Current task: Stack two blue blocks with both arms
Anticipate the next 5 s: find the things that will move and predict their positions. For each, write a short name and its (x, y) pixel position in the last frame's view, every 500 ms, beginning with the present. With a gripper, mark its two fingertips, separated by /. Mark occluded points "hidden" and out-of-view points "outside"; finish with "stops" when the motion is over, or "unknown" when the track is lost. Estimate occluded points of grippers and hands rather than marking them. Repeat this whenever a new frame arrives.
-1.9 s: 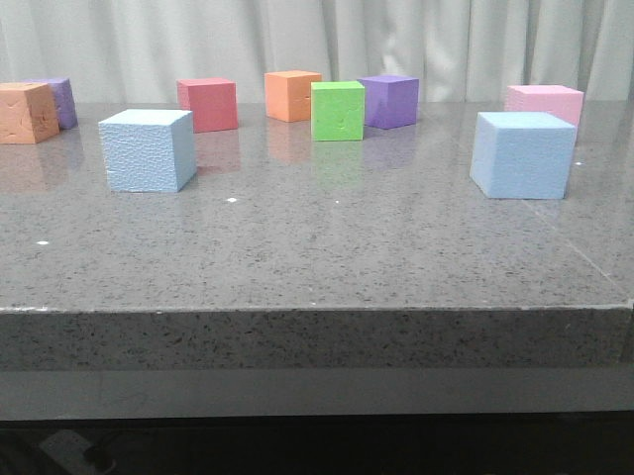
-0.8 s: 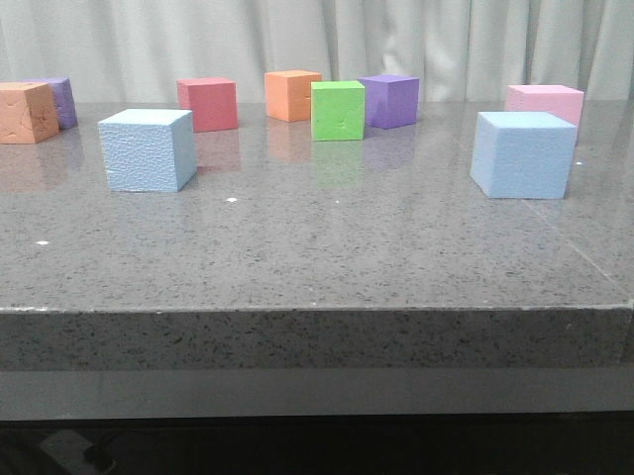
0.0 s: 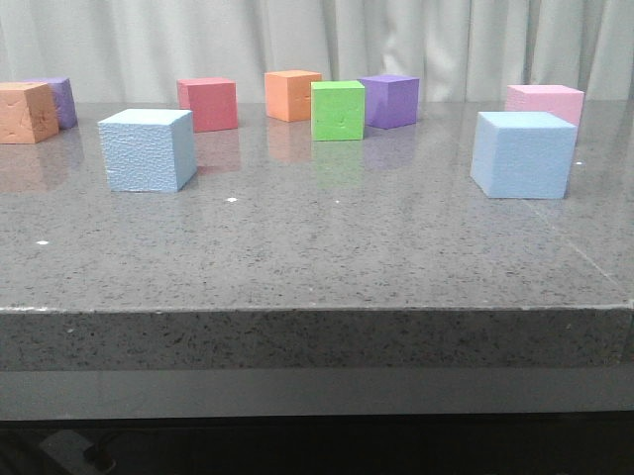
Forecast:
light blue foam block: (523, 154) (523, 154) (523, 154) (523, 154) (523, 154) (523, 154) (516, 147) (499, 129) (481, 111) (429, 116) (354, 158)
robot's right gripper: outside outside outside outside outside outside (527, 2)/(615, 5) (475, 111)/(550, 114) (481, 140)/(539, 142) (370, 83)/(430, 87) (319, 149)/(377, 150)

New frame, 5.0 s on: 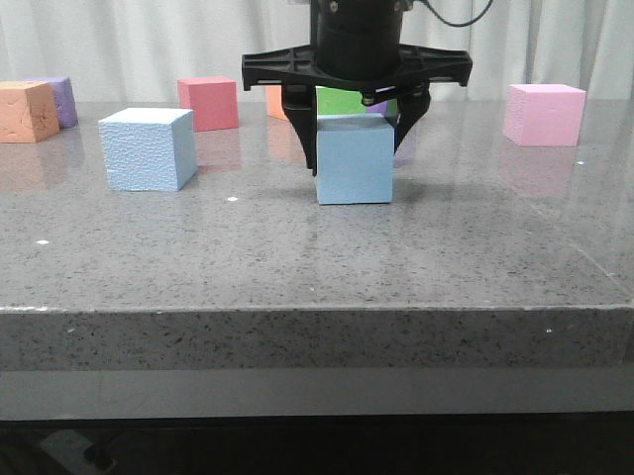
light blue foam block: (148, 149) (148, 149) (148, 149) (148, 149) (148, 149) (148, 149) (148, 149) (148, 149) (148, 149) (148, 149) (148, 117)
robot's left gripper: outside outside outside outside outside outside outside outside (107, 90)/(171, 93) (123, 157)/(184, 161) (132, 131)/(179, 133)
robot's right gripper: (319, 150)/(376, 151) (310, 131)/(390, 131) outside outside outside outside stops

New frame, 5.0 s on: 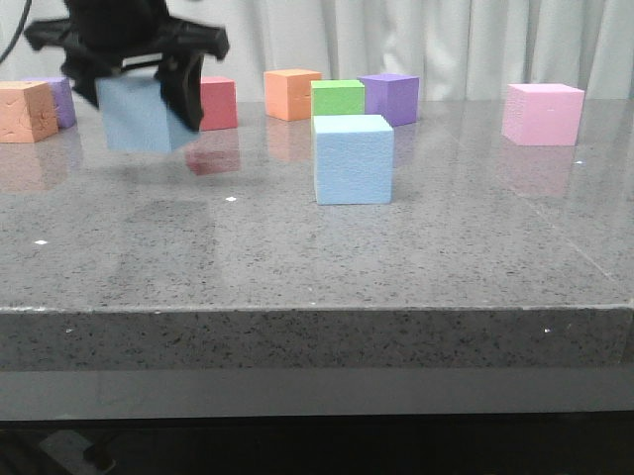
light blue foam block: (148, 111) (295, 44) (358, 34) (359, 65) (358, 82) stops
robot's left gripper: (134, 119)/(181, 122) outside/(325, 4) (357, 56)/(363, 82) (360, 62)/(367, 87) (360, 75)/(368, 106) (359, 47)/(369, 82) outside outside outside outside outside

